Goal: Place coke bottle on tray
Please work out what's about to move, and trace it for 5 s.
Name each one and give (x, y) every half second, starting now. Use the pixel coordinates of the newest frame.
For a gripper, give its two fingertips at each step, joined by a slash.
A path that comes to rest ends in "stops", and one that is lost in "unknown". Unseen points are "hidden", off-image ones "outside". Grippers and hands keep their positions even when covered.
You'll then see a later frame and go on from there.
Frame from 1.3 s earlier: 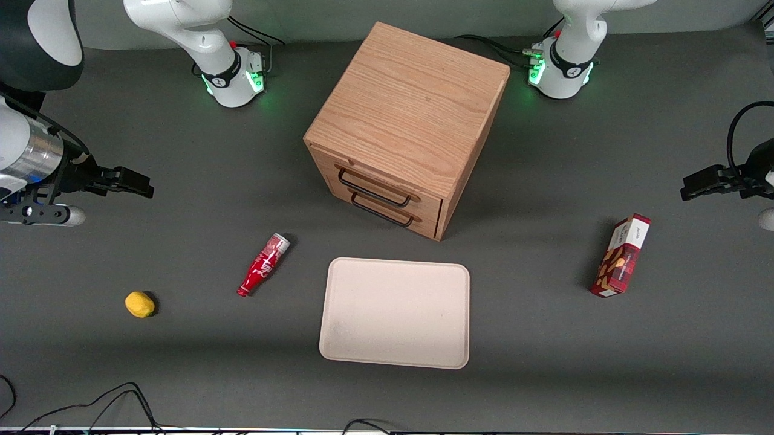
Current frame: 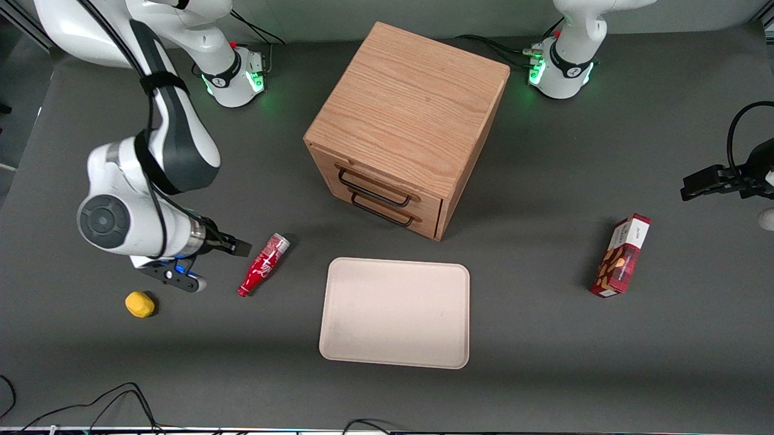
red coke bottle: (264, 265) (264, 265) (264, 265) (264, 265) (264, 265) (265, 266) (265, 266) (239, 252) (207, 234) (234, 254) (292, 280)
gripper: (212, 233)/(246, 247) (239, 243)/(266, 260) (251, 254)/(275, 271) (254, 257)/(278, 274) (255, 257)/(278, 274) (260, 261)/(274, 271) (260, 262)/(274, 271) (237, 252)/(252, 263) (201, 229)/(220, 241) (217, 244)/(238, 255) (289, 286)/(310, 292)

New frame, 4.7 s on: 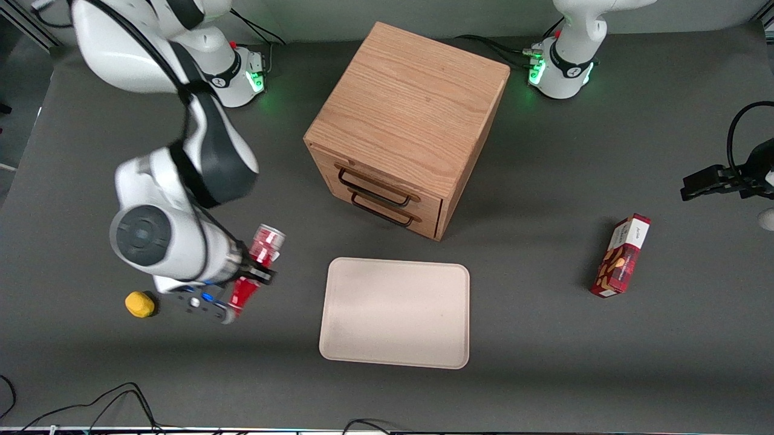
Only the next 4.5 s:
red coke bottle: (255, 268) (312, 287) (323, 299) (333, 309) stops
gripper: (245, 263)/(267, 273) (303, 288)/(324, 293) (315, 300)/(335, 303) (326, 309)/(346, 310) (328, 308)/(347, 310) (323, 308)/(349, 309) (304, 304)/(338, 307) (250, 273)/(288, 280) (175, 229)/(213, 237) (155, 198)/(195, 205)

